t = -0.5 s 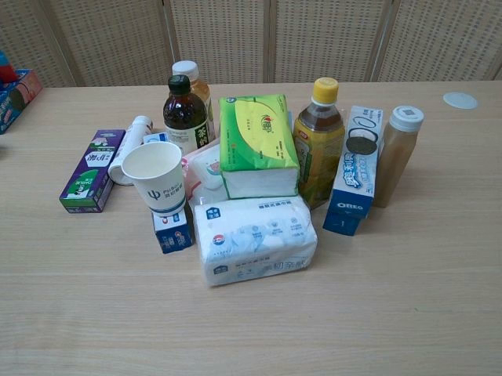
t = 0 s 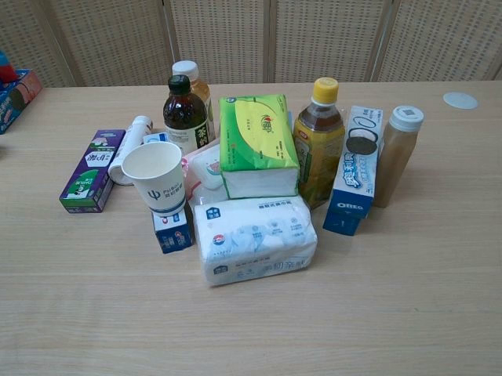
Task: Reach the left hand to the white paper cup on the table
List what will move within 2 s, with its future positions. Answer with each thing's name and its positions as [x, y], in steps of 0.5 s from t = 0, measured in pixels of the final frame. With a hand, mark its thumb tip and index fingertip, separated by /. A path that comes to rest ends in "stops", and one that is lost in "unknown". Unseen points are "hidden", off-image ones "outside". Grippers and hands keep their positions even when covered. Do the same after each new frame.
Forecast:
white paper cup: [156, 177] [156, 177] [156, 177] [151, 182] [134, 169]
left robot hand: outside [0, 194]/[71, 85] [104, 214]/[166, 121] [144, 211]/[179, 154] [138, 193]/[158, 149]

